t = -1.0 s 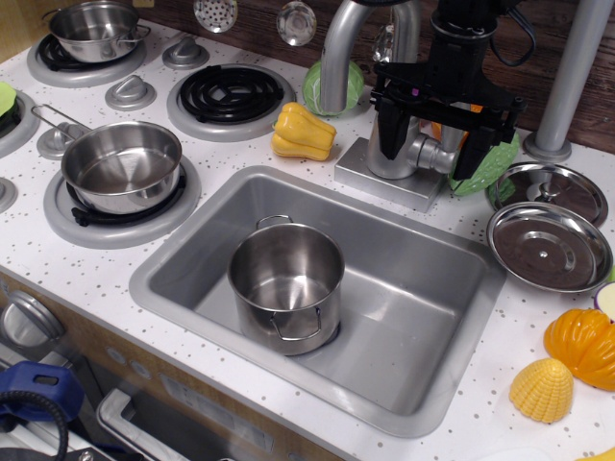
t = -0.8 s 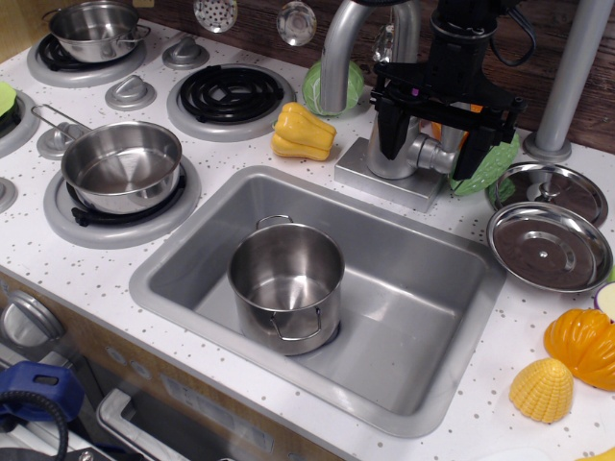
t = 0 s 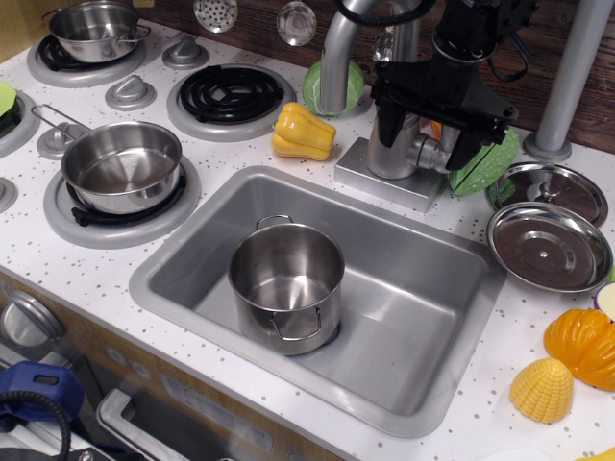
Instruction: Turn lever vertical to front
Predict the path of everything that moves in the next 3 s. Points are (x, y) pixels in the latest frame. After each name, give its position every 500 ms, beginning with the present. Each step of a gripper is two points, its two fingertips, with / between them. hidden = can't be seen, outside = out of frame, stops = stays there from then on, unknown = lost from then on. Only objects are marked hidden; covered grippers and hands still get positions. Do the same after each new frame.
silver faucet lever: (452, 131) (452, 131) (452, 131) (450, 133) (444, 147) (438, 166) (434, 177)
black robot gripper: (386, 146)/(452, 169) (410, 124)/(471, 143) (435, 118)/(484, 133) (434, 124)/(472, 134) (424, 149)/(462, 158) (412, 184)/(451, 192) (406, 204)/(446, 210)

